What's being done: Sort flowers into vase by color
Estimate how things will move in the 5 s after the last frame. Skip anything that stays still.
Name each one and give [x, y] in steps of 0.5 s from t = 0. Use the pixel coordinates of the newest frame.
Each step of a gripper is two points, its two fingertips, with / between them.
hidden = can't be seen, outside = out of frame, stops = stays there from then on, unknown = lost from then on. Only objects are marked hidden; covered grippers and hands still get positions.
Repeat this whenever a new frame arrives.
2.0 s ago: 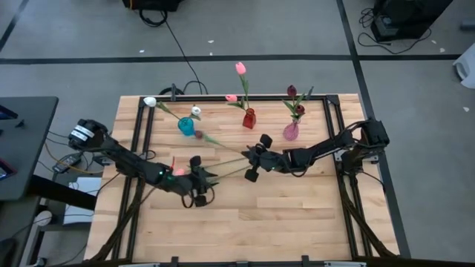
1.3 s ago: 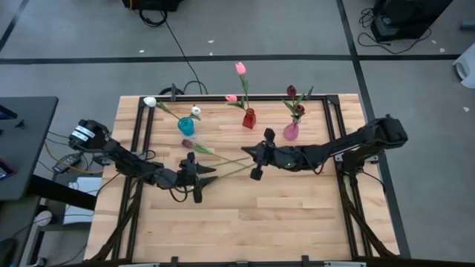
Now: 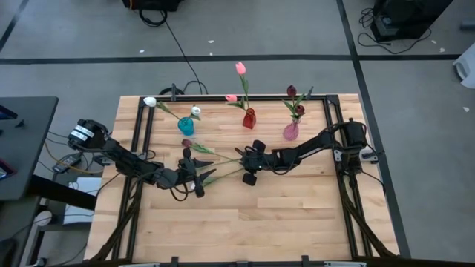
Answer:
dark red tulip: [206, 151] [206, 151] [204, 139] [200, 131] [194, 151] [196, 146] [197, 148] [198, 153] [206, 155] [215, 156] [222, 156]
robot's left gripper: [214, 163]/[216, 169] [214, 163]/[216, 170] [215, 169]/[217, 175] [214, 163]/[216, 169] [212, 148]/[215, 154] [212, 150]/[214, 156] [213, 152]/[214, 153] [213, 148]/[214, 155] [215, 151]/[215, 152] [235, 155]/[235, 156] [237, 158]/[237, 159]
robot's right gripper: [240, 164]/[241, 161] [245, 165]/[245, 162] [243, 157]/[243, 157] [249, 148]/[249, 148] [247, 157]/[247, 157] [248, 159]/[248, 158] [247, 163]/[247, 162] [247, 163]/[247, 163] [246, 162]/[248, 156] [236, 163]/[239, 152] [232, 161]/[233, 154]

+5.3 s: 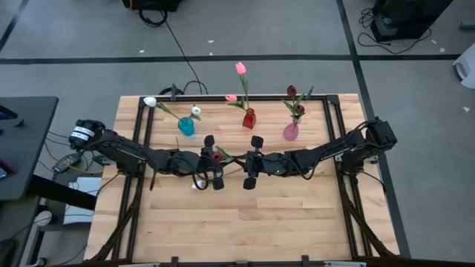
dark red tulip: [226, 156] [229, 153] [232, 149] [250, 140] [269, 131] [277, 130] [295, 125] [312, 118] [329, 109] [335, 102] [328, 99]
robot's left gripper: [237, 158]/[237, 159] [235, 154]/[237, 161] [222, 152]/[225, 159] [200, 143]/[203, 150] [199, 147]/[202, 154] [199, 147]/[201, 154] [199, 147]/[201, 154] [199, 147]/[202, 154] [197, 143]/[201, 150] [196, 136]/[200, 143] [196, 135]/[200, 143]
robot's right gripper: [232, 158]/[233, 156] [233, 155]/[233, 155] [237, 149]/[237, 148] [257, 138]/[258, 137] [264, 140]/[265, 139] [272, 137]/[272, 137] [288, 136]/[288, 136] [300, 134]/[300, 133] [318, 118]/[318, 118] [323, 108]/[323, 107] [312, 106]/[313, 106]

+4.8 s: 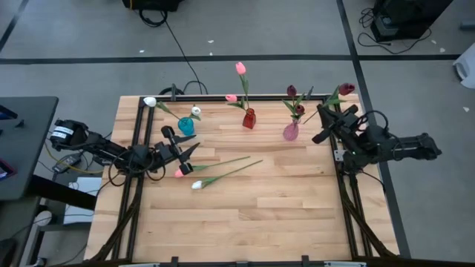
dark red tulip: [332, 100] [322, 97] [313, 94] [304, 95] [300, 105] [300, 108] stops
dark red tulip: [292, 102] [292, 102] [292, 102] [292, 102] [295, 101] [298, 101] [307, 103] stops
robot's left gripper: [196, 136]/[200, 143] [196, 135]/[200, 142] [197, 136]/[200, 143] [198, 137]/[201, 144] [198, 137]/[201, 144] [198, 137]/[201, 144] [197, 137]/[200, 144] [196, 136]/[199, 143] [197, 138]/[201, 145] [208, 148]/[210, 155] [211, 163]/[212, 170]
robot's right gripper: [317, 106]/[318, 106] [310, 103]/[310, 102] [305, 98]/[305, 98] [297, 103]/[297, 102] [294, 114]/[294, 114] [294, 119]/[295, 118] [295, 121]/[298, 118] [300, 129]/[303, 126] [284, 156]/[286, 152] [253, 173]/[253, 168] [236, 178]/[236, 173]

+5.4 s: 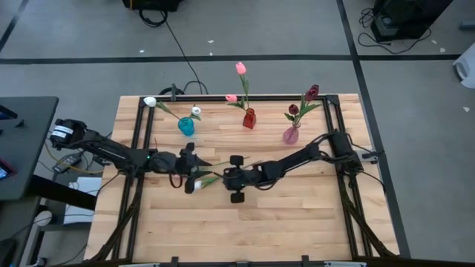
white tulip: [217, 177] [217, 177] [218, 173] [224, 164] [232, 156] [227, 161] [215, 157] [198, 147] [180, 137] [170, 129] [170, 124]
robot's left gripper: [212, 165]/[212, 172] [208, 167]/[208, 174] [208, 167]/[208, 174] [208, 164]/[208, 171] [215, 163]/[215, 170] [236, 169]/[236, 177] [238, 163]/[238, 170] [238, 167]/[238, 168] [207, 149]/[207, 149] [178, 124]/[178, 124] [175, 119]/[175, 119]
robot's right gripper: [224, 182]/[224, 177] [222, 179]/[222, 173] [222, 175]/[222, 174] [235, 165]/[235, 165] [238, 159]/[238, 159] [227, 165]/[228, 164] [228, 165]/[228, 164] [227, 167]/[228, 164] [248, 169]/[250, 161] stops

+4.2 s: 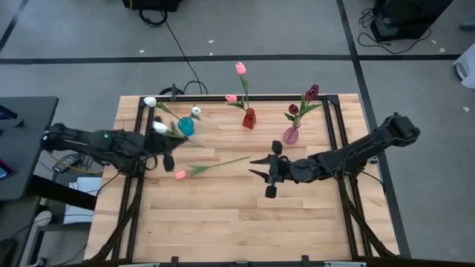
white tulip: [173, 133] [167, 127] [174, 124] [179, 118] [184, 116] [191, 123] [188, 116] stops
blue vase: [186, 126] [186, 126] [186, 126] [187, 127] [196, 131] [203, 139] stops
white tulip: [163, 108] [163, 108] [163, 108] [164, 109] [176, 112] [184, 118] stops
white tulip: [194, 115] [194, 115] [194, 115] [194, 114] [206, 111] [217, 127] [206, 131] stops
robot's left gripper: [190, 139]/[190, 140] [175, 121]/[175, 121] [177, 119]/[178, 119] [183, 118]/[183, 118] [191, 119]/[191, 119] [198, 128]/[199, 129] [195, 128]/[198, 134] [192, 136]/[194, 143] [192, 168]/[191, 176] stops
robot's right gripper: [249, 170]/[251, 162] [247, 166]/[249, 159] [248, 165]/[250, 159] [248, 165]/[250, 159] [248, 166]/[250, 159] [248, 165]/[250, 159] [248, 166]/[250, 159] [237, 169]/[238, 162] [220, 170]/[221, 165] [220, 168]/[220, 162] [225, 166]/[225, 164]

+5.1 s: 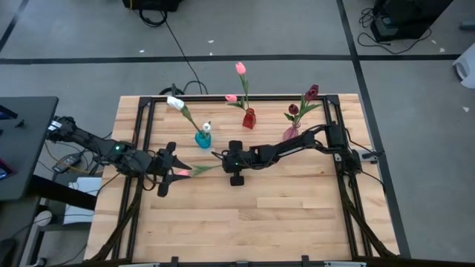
pink tulip: [206, 168] [209, 166] [211, 168] [212, 168] [216, 164] [221, 159] [226, 158] [231, 159] [235, 160] stops
robot's left gripper: [192, 169]/[190, 177] [192, 169]/[191, 177] [194, 169]/[193, 176] [194, 168]/[193, 176] [194, 167]/[193, 175] [194, 167]/[193, 175] [198, 165]/[198, 172] [221, 159]/[223, 167] [244, 161]/[244, 168] stops
robot's right gripper: [226, 165]/[226, 164] [229, 162]/[229, 162] [229, 169]/[229, 167] [220, 171]/[220, 165] [216, 172]/[216, 168] [223, 160]/[224, 160] [244, 160]/[245, 159] [245, 165]/[245, 164] stops

